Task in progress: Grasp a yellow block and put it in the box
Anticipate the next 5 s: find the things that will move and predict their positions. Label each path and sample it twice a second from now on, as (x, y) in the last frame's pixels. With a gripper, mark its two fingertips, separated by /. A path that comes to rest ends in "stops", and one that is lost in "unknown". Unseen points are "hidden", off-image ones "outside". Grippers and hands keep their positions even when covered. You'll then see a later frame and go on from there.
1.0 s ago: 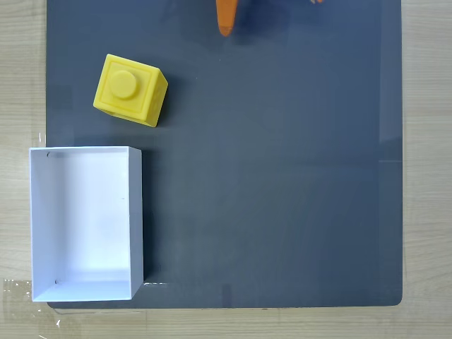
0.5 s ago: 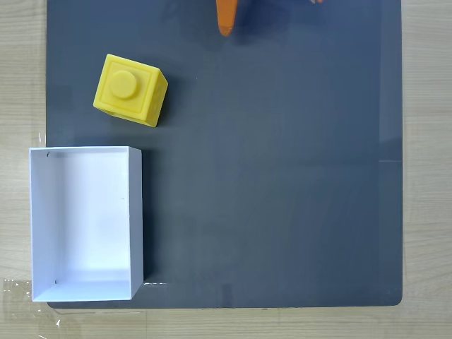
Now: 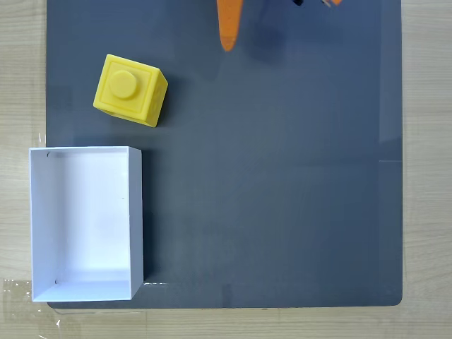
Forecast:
yellow block: (131, 90) (131, 90) (131, 90) (131, 90) (131, 90) (131, 90) (131, 90) (131, 90) (131, 86) (198, 92) (142, 146)
gripper: (226, 52)/(226, 53) (199, 85)/(199, 86) (148, 35)/(147, 84) (114, 53)/(114, 101) (120, 57)/(120, 104) (120, 55)/(121, 120) (132, 50)/(135, 118) (142, 60)/(147, 124) (138, 78)/(139, 105) (192, 83)/(206, 108) (132, 140)/(134, 166)

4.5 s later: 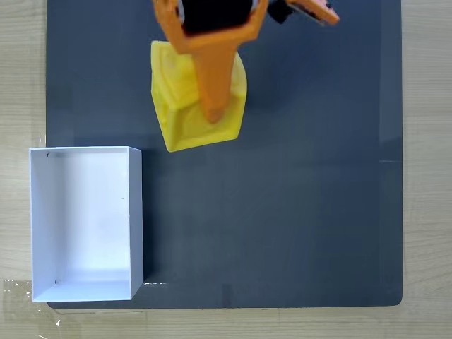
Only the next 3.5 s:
yellow block: (198, 92) (142, 146) (86, 200) (77, 220) (88, 223) stops
gripper: (192, 83)/(206, 108) (132, 140)/(134, 166) (54, 213)/(34, 243) (83, 208)/(69, 234) (96, 184)/(69, 243) (100, 174)/(91, 190) (226, 43)/(226, 44) (223, 40)/(223, 41)

